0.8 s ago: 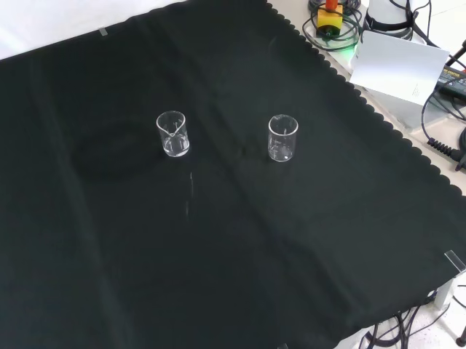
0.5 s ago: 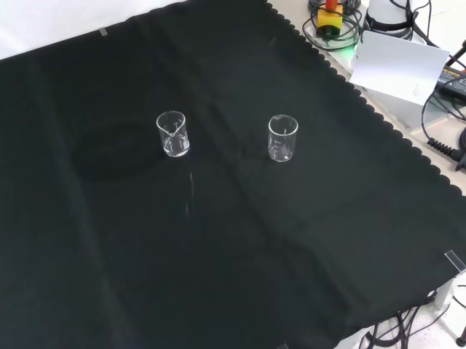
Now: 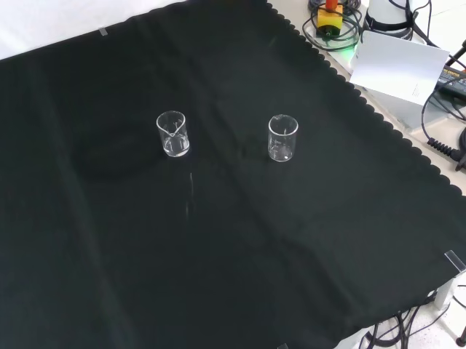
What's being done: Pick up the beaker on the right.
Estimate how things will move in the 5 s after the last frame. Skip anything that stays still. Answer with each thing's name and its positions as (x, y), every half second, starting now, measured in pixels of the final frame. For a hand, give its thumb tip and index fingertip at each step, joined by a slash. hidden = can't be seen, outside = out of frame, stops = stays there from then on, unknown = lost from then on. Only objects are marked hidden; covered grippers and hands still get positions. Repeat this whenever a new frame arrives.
white and black robot hand: outside outside outside (192, 19)/(145, 8) (184, 32)/(132, 20) (181, 56)/(127, 48) (186, 89)/(134, 89) (191, 105)/(139, 109) (191, 115)/(139, 119) (192, 120)/(143, 125) (193, 125)/(147, 131)

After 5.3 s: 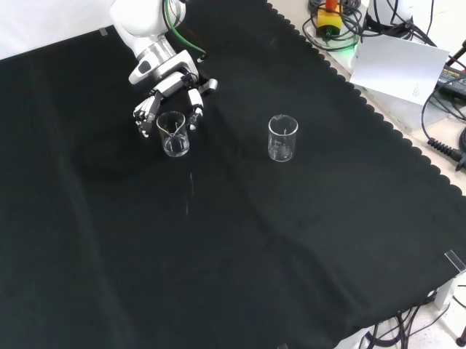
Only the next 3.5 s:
clear glass beaker: (173, 134) (173, 134) (173, 134) (172, 134) (175, 133) (175, 123) (177, 104) (183, 88)
white and black robot hand: (192, 128)/(146, 134) (192, 131)/(147, 137) (191, 133)/(147, 140) (190, 135)/(149, 144) (194, 136)/(157, 144) (195, 128)/(159, 132) (198, 111)/(160, 113) (205, 95)/(165, 97)

